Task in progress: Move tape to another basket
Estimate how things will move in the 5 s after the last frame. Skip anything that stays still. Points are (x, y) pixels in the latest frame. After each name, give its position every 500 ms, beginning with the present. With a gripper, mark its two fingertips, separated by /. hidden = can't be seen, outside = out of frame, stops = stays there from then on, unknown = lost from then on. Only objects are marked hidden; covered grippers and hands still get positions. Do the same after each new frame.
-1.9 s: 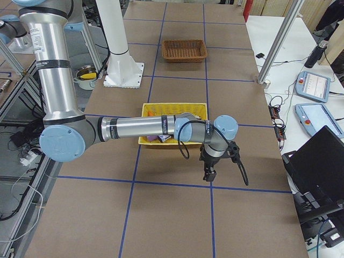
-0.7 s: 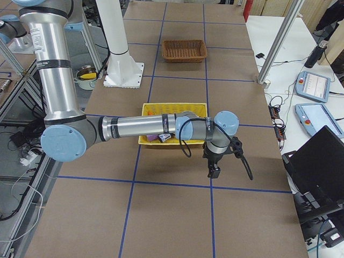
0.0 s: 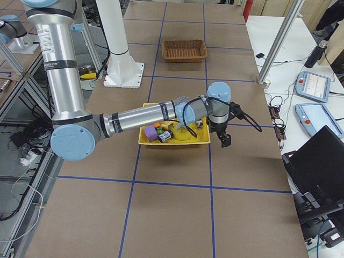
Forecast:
yellow tape roll: (182, 133) (182, 133) (182, 133) (182, 133) (182, 133) (182, 133) (187, 117) (193, 97) (198, 78) (196, 58) (194, 38)
robot's left gripper: outside outside outside outside/(199, 0) outside/(198, 1) outside/(198, 2) outside/(199, 2) outside/(201, 2) outside/(206, 4) (211, 1)/(210, 5) (210, 11)/(211, 11)
robot's right gripper: (212, 133)/(223, 146) (198, 125)/(209, 137) (189, 124)/(199, 135) (185, 127)/(195, 138) (184, 131)/(193, 141) (188, 135)/(190, 138) (189, 129)/(191, 132) (195, 110)/(197, 113) (207, 75)/(209, 78) (206, 56)/(208, 60) (194, 45)/(195, 48)

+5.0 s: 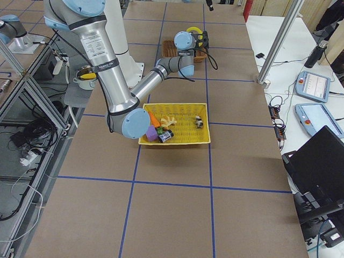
yellow tape roll: (194, 36) (186, 33) (179, 30) (176, 28) (174, 26) (172, 25) (171, 25) (170, 24) (170, 24) (170, 24) (175, 23)
robot's left gripper: (210, 12)/(211, 11) (203, 21)/(208, 16) (194, 21)/(199, 12) (186, 19)/(189, 7) (180, 21)/(184, 7) (177, 24)/(181, 10) (174, 26)/(177, 12) (171, 26)/(175, 14) (170, 20)/(171, 16) (170, 20)/(171, 16) (177, 18)/(178, 15)
robot's right gripper: (194, 44)/(194, 48) (183, 41)/(183, 44) (178, 37)/(178, 41) (177, 35)/(177, 39) (173, 33)/(173, 37) (171, 32)/(171, 36) (170, 32)/(170, 36) (170, 32)/(170, 35) (171, 28)/(171, 38) (170, 25)/(171, 40) (181, 32)/(181, 48)

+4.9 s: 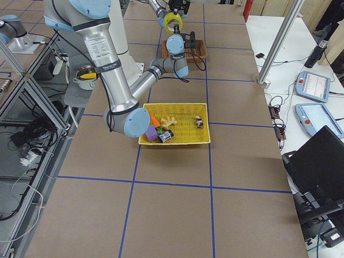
yellow tape roll: (173, 23) (181, 24) (189, 25) (195, 26) (194, 28) (191, 33) (187, 41) (184, 49) (182, 53) stops
robot's left gripper: (173, 19)/(174, 15) (190, 21)/(190, 18) (195, 24)/(196, 23) (195, 27)/(196, 26) (194, 28)/(195, 28) (188, 35)/(188, 36) (180, 45)/(180, 47) (180, 48)/(180, 51) (186, 39)/(186, 45) (196, 16)/(195, 23) outside/(199, 3)
robot's right gripper: (177, 30)/(177, 45) (202, 50)/(202, 66) (222, 71)/(225, 87) (232, 87)/(239, 102) (229, 104)/(236, 118) (216, 112)/(222, 127) (205, 122)/(211, 136) (200, 125)/(206, 139) (197, 131)/(203, 146) (201, 133)/(208, 148) (202, 141)/(208, 158)

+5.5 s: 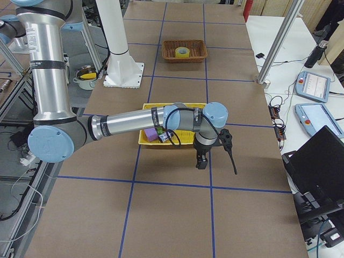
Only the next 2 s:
robot's right gripper: (195, 148)/(198, 166) (193, 154)/(194, 173) stops

